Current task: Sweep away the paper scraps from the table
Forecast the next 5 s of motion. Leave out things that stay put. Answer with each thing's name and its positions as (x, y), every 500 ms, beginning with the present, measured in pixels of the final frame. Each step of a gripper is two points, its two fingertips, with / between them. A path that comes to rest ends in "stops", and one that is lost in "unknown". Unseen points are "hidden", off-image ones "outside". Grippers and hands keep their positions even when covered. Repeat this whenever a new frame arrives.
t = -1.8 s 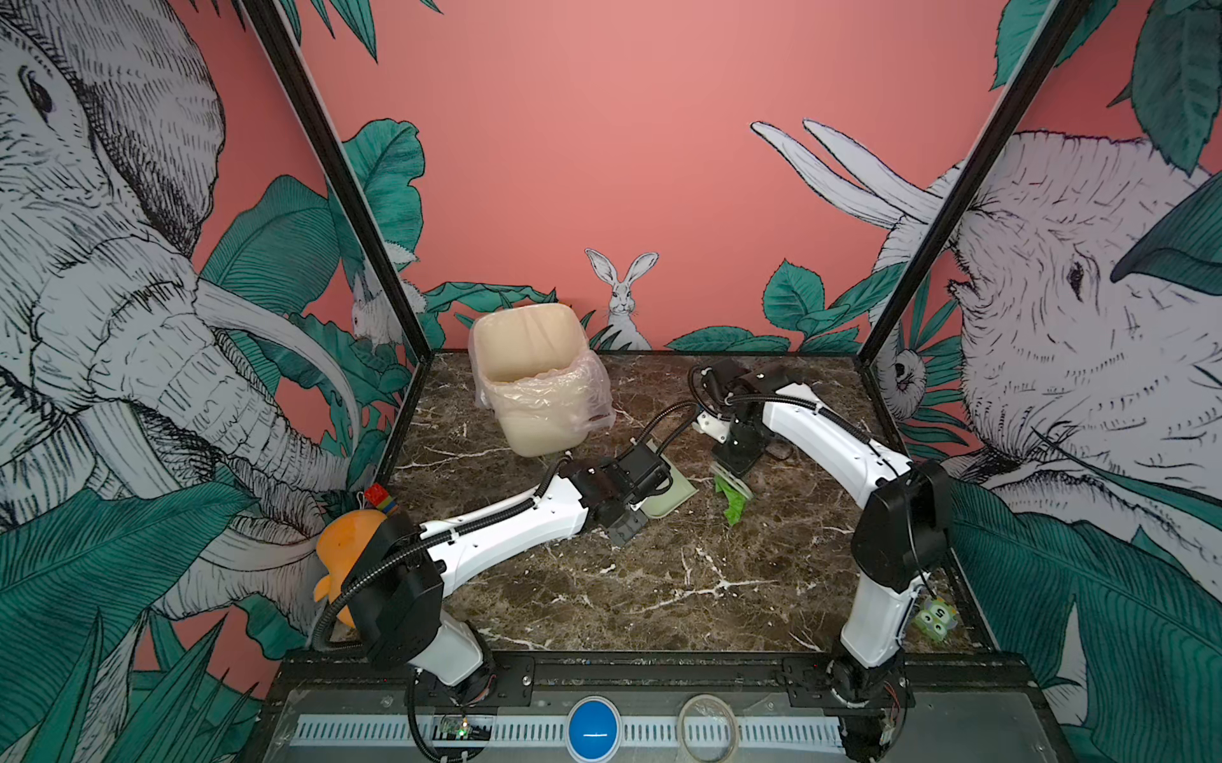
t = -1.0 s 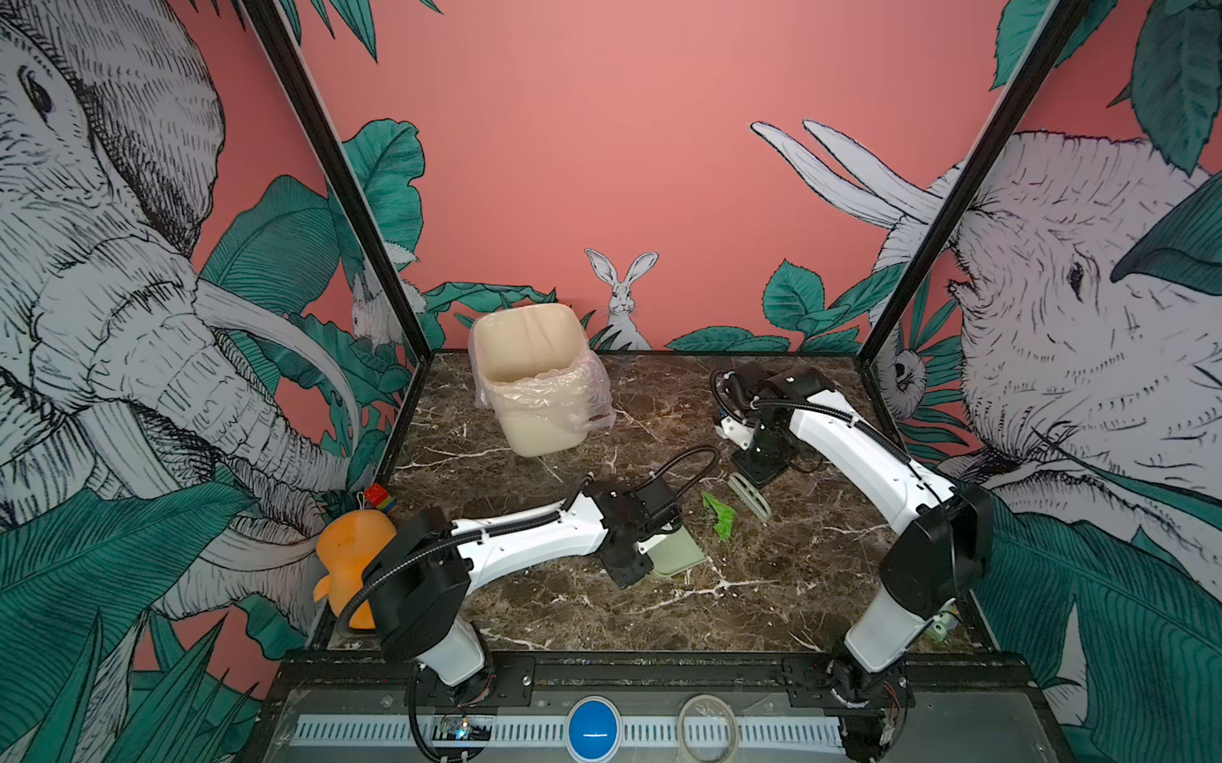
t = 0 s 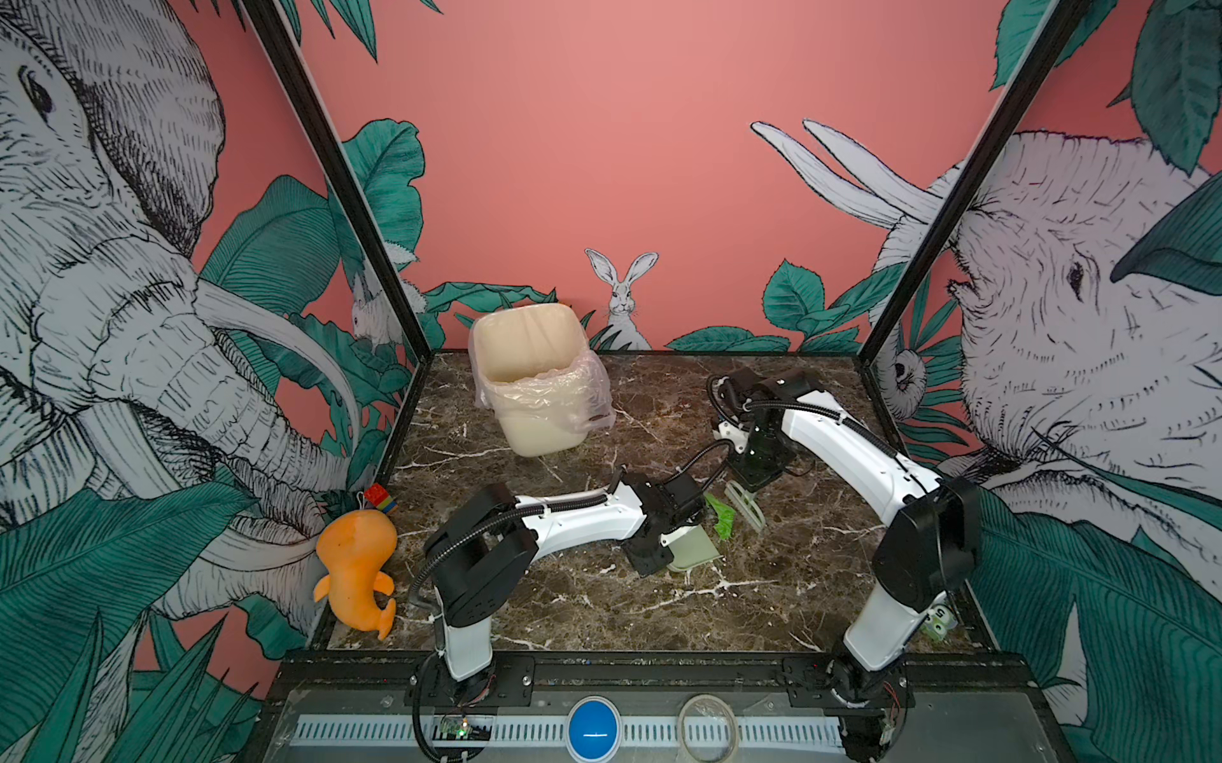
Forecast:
pale green dustpan: (685, 547) (687, 546) (689, 542) (690, 526) (660, 466) (606, 401) (531, 370) (491, 353) hidden hidden (513, 317)
pale green hand brush: (747, 500) (720, 516) (731, 510) (762, 497) (765, 505) (764, 501) (768, 499) (769, 503) stops
bright green paper scrap: (720, 515) (693, 536) (689, 540) (692, 523) (663, 466) (609, 405) (536, 373) (496, 355) hidden hidden hidden
robot's left gripper: (641, 555)/(645, 562) (640, 556)/(644, 563) (645, 549)/(649, 556) (646, 538)/(651, 544) (618, 496)/(624, 502) (565, 439)/(573, 443) (488, 416)/(496, 419) (464, 388)/(473, 390) (471, 372)/(478, 377) (474, 351)/(478, 358) (476, 339)/(478, 346)
robot's right gripper: (750, 489)/(751, 488) (728, 497)/(729, 497) (736, 499)/(737, 499) (775, 489)/(776, 489) (779, 497)/(780, 497) (779, 493)/(780, 493) (785, 494)/(786, 494) stops

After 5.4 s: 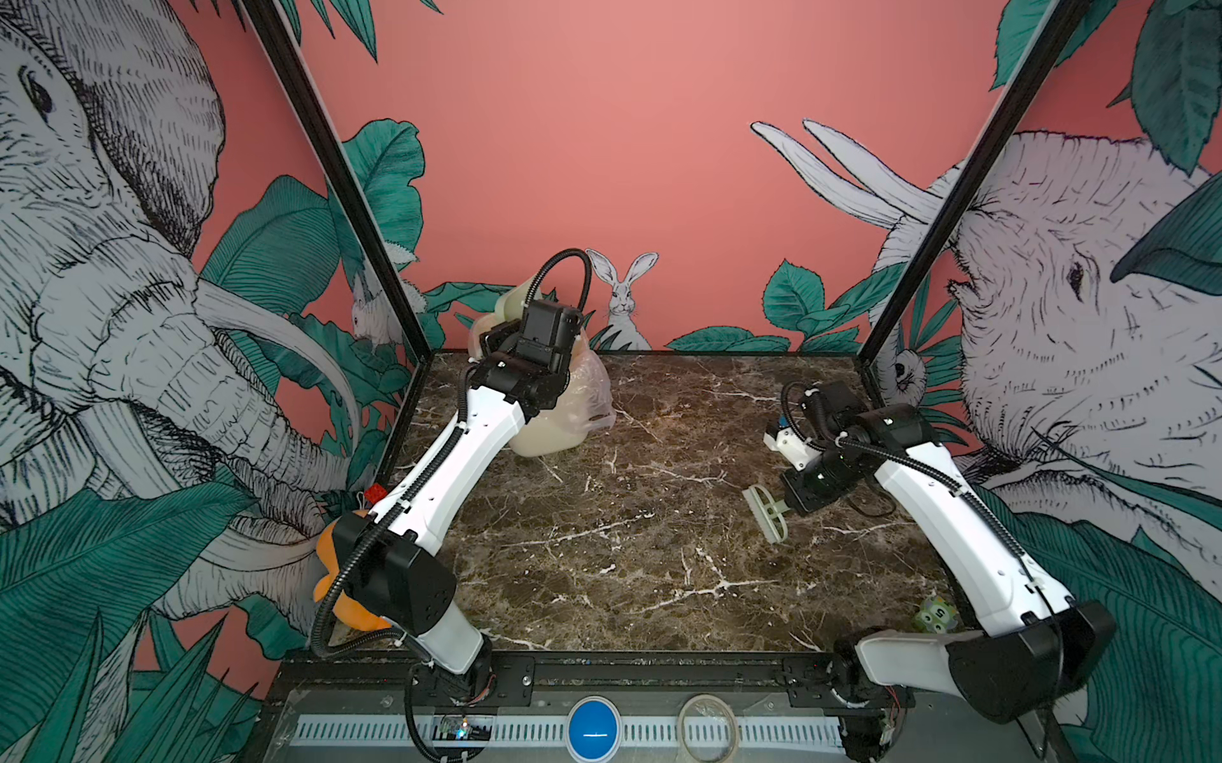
pale green dustpan: (519, 311) (636, 355) (656, 429) (659, 452) (662, 460) (668, 480) (667, 492) stops
pale green hand brush: (768, 511) (771, 490) (763, 463) (761, 478) (752, 490) stops
robot's left gripper: (485, 337)/(488, 344) (587, 386)/(591, 393) (614, 459)/(620, 465) (619, 482)/(624, 487) (624, 485)/(630, 490) (636, 509)/(641, 513) (630, 513)/(646, 525) (594, 473)/(633, 500) (500, 452)/(546, 466) (485, 456)/(529, 464) (473, 449)/(518, 452)
robot's right gripper: (787, 502)/(788, 502) (790, 486)/(791, 486) (786, 459)/(787, 459) (789, 481)/(790, 481) (790, 501)/(811, 518) (796, 506)/(821, 523) (796, 506)/(821, 523) (785, 470)/(821, 479) (779, 467)/(823, 466) (775, 456)/(819, 451) (773, 466)/(817, 461)

